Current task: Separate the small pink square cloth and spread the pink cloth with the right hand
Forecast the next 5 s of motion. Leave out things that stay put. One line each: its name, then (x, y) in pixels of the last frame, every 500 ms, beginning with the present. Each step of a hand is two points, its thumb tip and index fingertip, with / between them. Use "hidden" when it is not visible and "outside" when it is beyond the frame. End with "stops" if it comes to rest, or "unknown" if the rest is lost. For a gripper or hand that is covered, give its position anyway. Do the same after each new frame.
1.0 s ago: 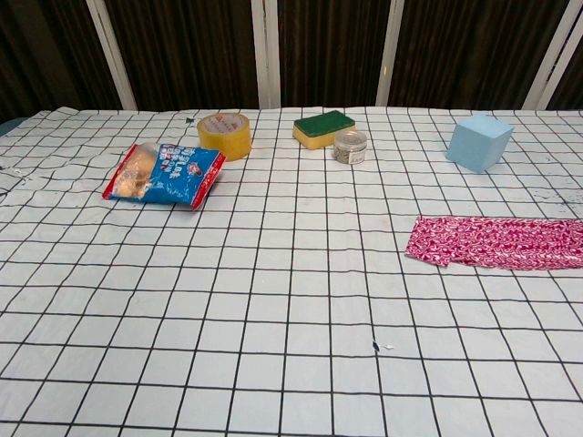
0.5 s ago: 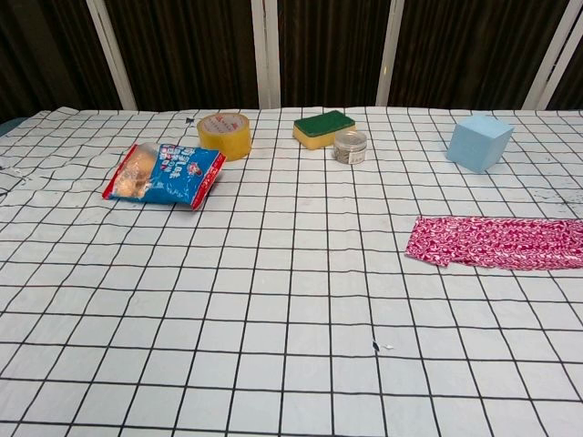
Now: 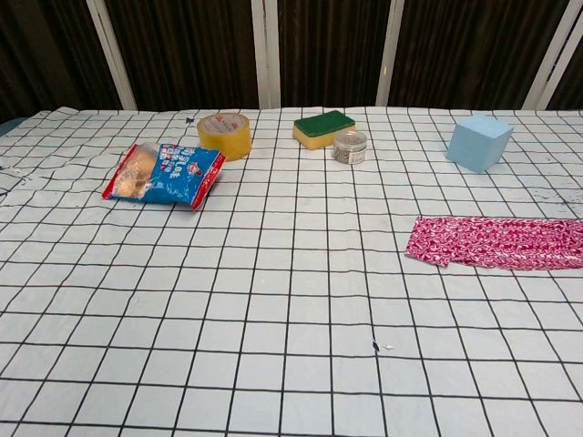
pink patterned card: (432, 240) (432, 240) (432, 240) (432, 240) (432, 240) (429, 241) (418, 244) (388, 249) (362, 256) stops
right robot hand: outside outside (565, 233)/(489, 190) (519, 255)/(450, 220) (496, 259)/(433, 229) (489, 269)/(429, 243) (474, 274)/(416, 249) (439, 280)/(383, 253) (412, 283)/(354, 256) (463, 244)/(396, 191) (497, 262)/(429, 213)

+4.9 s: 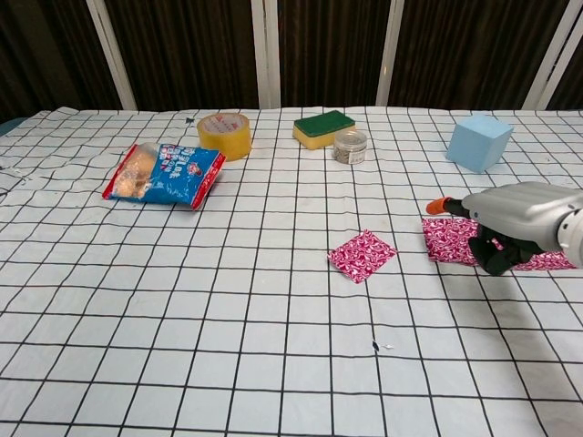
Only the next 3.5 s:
pink patterned card: (445, 240) (445, 240) (447, 243) (452, 250) (458, 263) (466, 279) (484, 303) (490, 310)
right robot hand: (496, 260)/(428, 210) (501, 271)/(433, 225) (506, 280)/(437, 236) (515, 292)/(442, 245) (528, 309)/(447, 257) (543, 331)/(453, 272) (565, 358)/(468, 295) (572, 342)/(470, 273)

